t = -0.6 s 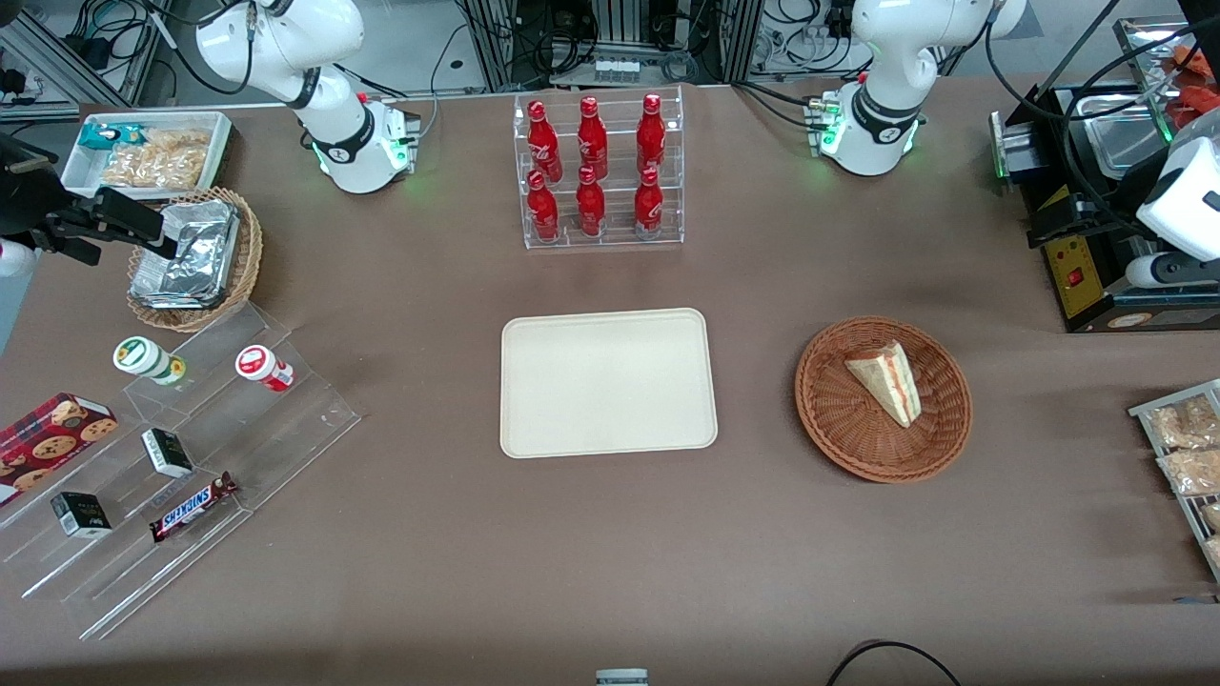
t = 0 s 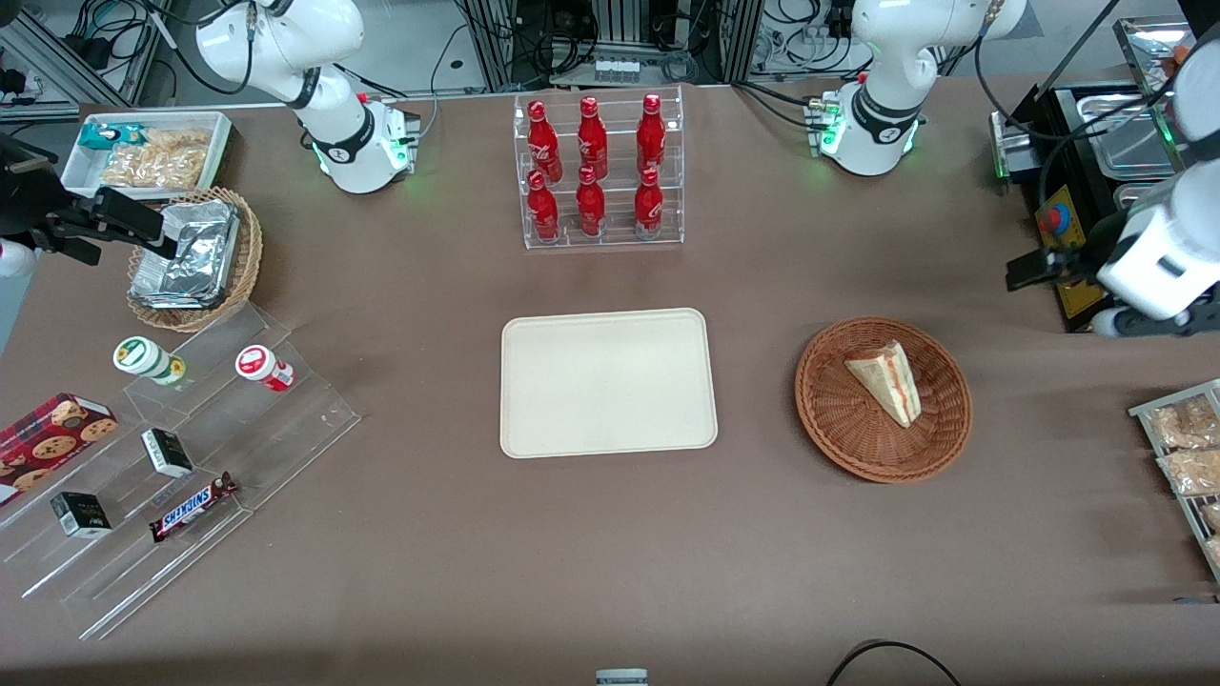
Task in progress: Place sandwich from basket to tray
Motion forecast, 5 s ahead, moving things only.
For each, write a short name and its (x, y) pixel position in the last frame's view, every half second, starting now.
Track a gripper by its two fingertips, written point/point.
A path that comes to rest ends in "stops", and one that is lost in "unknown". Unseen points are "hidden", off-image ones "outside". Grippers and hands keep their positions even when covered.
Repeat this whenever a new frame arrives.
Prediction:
triangular sandwich: (886, 381) (886, 381) (886, 381) (886, 381) (886, 381) (886, 381) (890, 389) (841, 385) (743, 383) (666, 381) (621, 383)
gripper: (1012, 282)/(1085, 276) (952, 333)/(1013, 329) (906, 350)/(958, 334) (874, 368)/(916, 340) (867, 376)/(906, 349) (871, 376)/(899, 356) (887, 375)/(895, 369) (849, 361)/(857, 358) (739, 354)/(748, 352) (659, 357)/(667, 356) (609, 360)/(617, 359)

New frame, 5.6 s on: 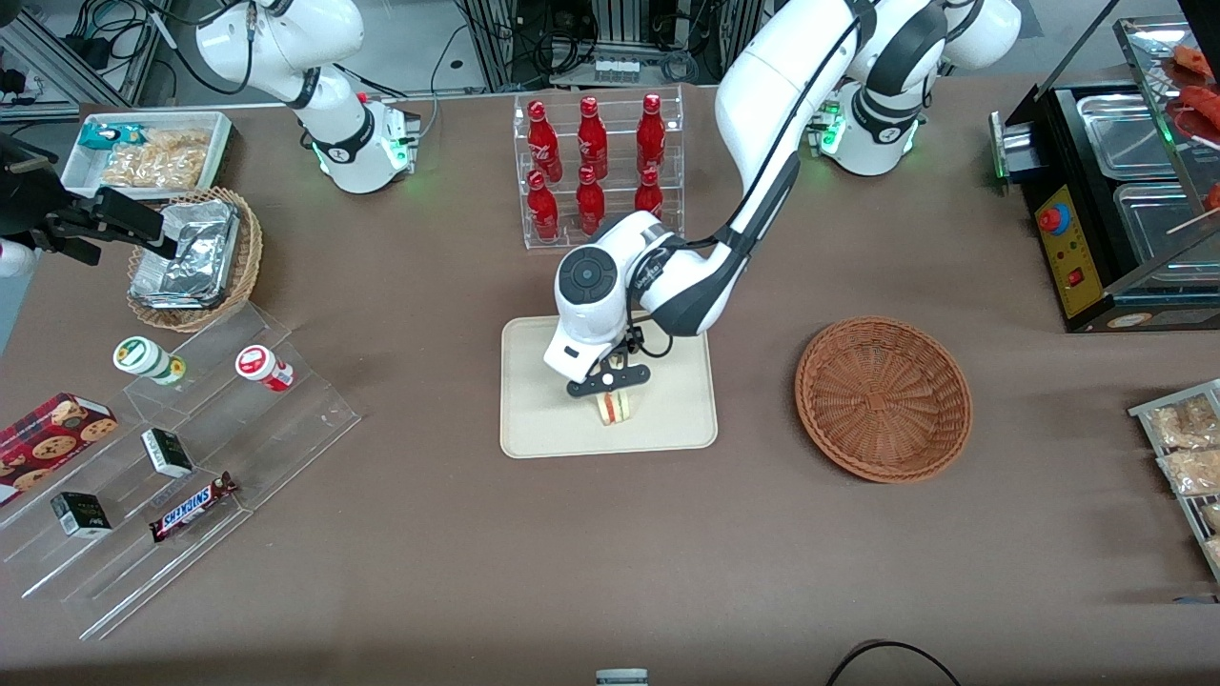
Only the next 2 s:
gripper: (588, 365)/(616, 359) (576, 364)/(628, 352) (658, 368)/(711, 346) (799, 361)/(859, 344) (932, 302)/(1001, 291)

